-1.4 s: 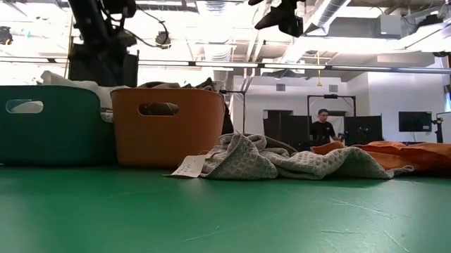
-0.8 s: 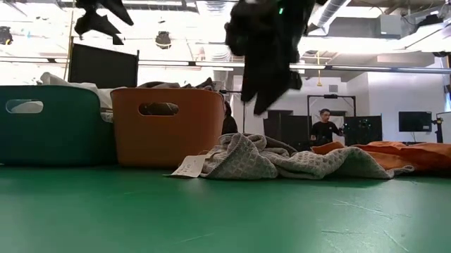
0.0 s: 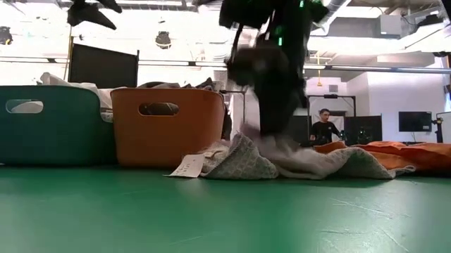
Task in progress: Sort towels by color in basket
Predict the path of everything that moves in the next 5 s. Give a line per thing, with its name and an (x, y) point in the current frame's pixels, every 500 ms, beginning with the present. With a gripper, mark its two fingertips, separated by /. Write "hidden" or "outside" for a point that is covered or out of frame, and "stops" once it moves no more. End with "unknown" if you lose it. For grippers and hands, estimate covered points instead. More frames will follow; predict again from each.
grey waffle towel: (284, 156) (255, 101) (225, 46) (208, 20) (199, 13) (174, 21) (125, 51) (86, 78) (85, 87) (83, 97) (82, 93)
robot's left gripper: (117, 30)/(122, 16) (154, 2)/outside outside outside outside outside (116, 15)/(116, 14) (92, 94)/(92, 93) (88, 143)/(88, 143) (76, 133)/(81, 135) (106, 102)/(109, 103)
robot's right gripper: (267, 145)/(268, 145) outside outside outside outside outside outside outside outside stops

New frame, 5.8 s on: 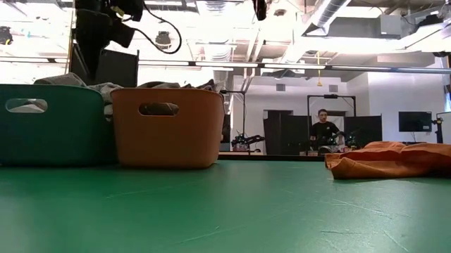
grey waffle towel: (82, 92) (82, 92) (82, 103) stops
orange towel: (392, 160) (392, 160) (392, 160) (392, 160) (392, 160) (392, 160) (392, 160) (392, 161) (359, 159) (289, 85) (240, 28)
robot's left gripper: (93, 79)/(94, 76) (138, 70)/(138, 67) (84, 118)/(82, 118) (89, 126)/(87, 125) (96, 90)/(97, 86) (152, 40)/(157, 31) (155, 32)/(160, 23) (147, 20)/(151, 8) (141, 13)/(145, 2) (152, 4)/outside outside
robot's right gripper: outside outside outside outside (228, 3)/(230, 13) (313, 109)/(320, 113) (373, 138)/(375, 135) (388, 160)/(387, 158) (328, 133)/(328, 133) outside outside

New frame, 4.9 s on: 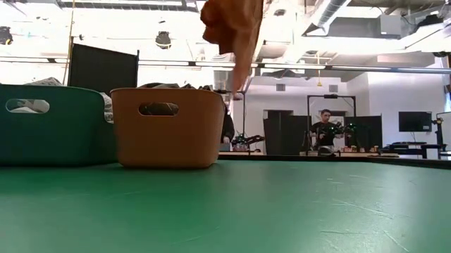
orange towel: (233, 27) (227, 31) (187, 43) (188, 58) (186, 67) (186, 81) (191, 91) (195, 89) (196, 87) stops
orange plastic basket: (168, 127) (168, 127) (168, 127) (168, 127) (168, 127) (169, 127) (178, 127) (188, 128) stops
robot's right gripper: outside outside outside outside outside (190, 79)/(190, 80) (215, 138)/(219, 141) (208, 100)/(212, 104) (228, 80)/(234, 91) (182, 41)/(191, 55) (197, 144)/(205, 147)

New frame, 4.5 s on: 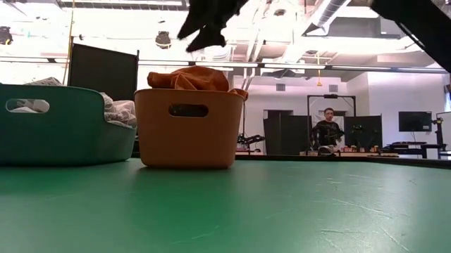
robot's left gripper: outside outside outside outside (153, 11)/outside (170, 58)/(175, 47) (186, 83)/(192, 76) (205, 112)/(209, 104) (204, 126)/(209, 118) (197, 116)/(202, 109) (203, 100)/(208, 91)
robot's right gripper: (182, 41)/(191, 55) (197, 144)/(205, 147) (195, 72)/(203, 80) (159, 107)/(169, 115) (192, 63)/(199, 73) (222, 83)/(226, 91) (217, 55)/(219, 66) (217, 52)/(221, 62) (224, 47)/(230, 57) (219, 35)/(224, 45) (219, 36)/(225, 47)

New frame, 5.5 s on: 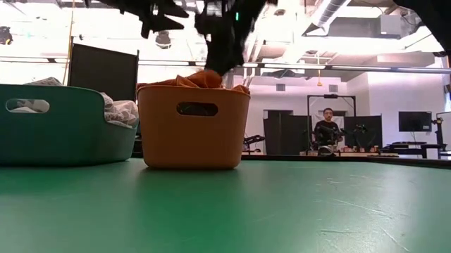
orange plastic basket: (193, 127) (196, 126) (195, 127) (195, 127) (196, 127) (200, 127) stops
robot's left gripper: (185, 29)/(189, 20) (183, 11)/outside (180, 71)/(185, 61) (174, 135)/(181, 127) (187, 69)/(192, 61) (189, 34)/(193, 24) (168, 20)/(171, 8) (137, 35)/(137, 22) (118, 54)/(117, 44) (114, 49)/(113, 44) (112, 44)/(112, 44)
robot's right gripper: (205, 78)/(210, 82) (216, 125)/(220, 126) (212, 48)/(216, 54) (209, 54)/(213, 61) (204, 62)/(208, 68) (213, 119)/(218, 124) (223, 25)/(227, 33) (276, 24)/(277, 33) (331, 11)/(331, 21) (351, 25)/(349, 36) (351, 31)/(348, 42)

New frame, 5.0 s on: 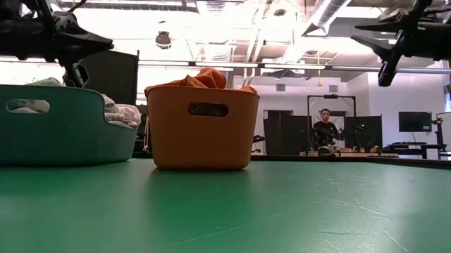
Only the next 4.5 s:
robot's left gripper: (113, 44)/(113, 44) (116, 58)/(116, 58) (117, 65)/(117, 65) stops
robot's right gripper: (352, 30)/(348, 40) (351, 34)/(348, 43) (344, 74)/(343, 81) stops

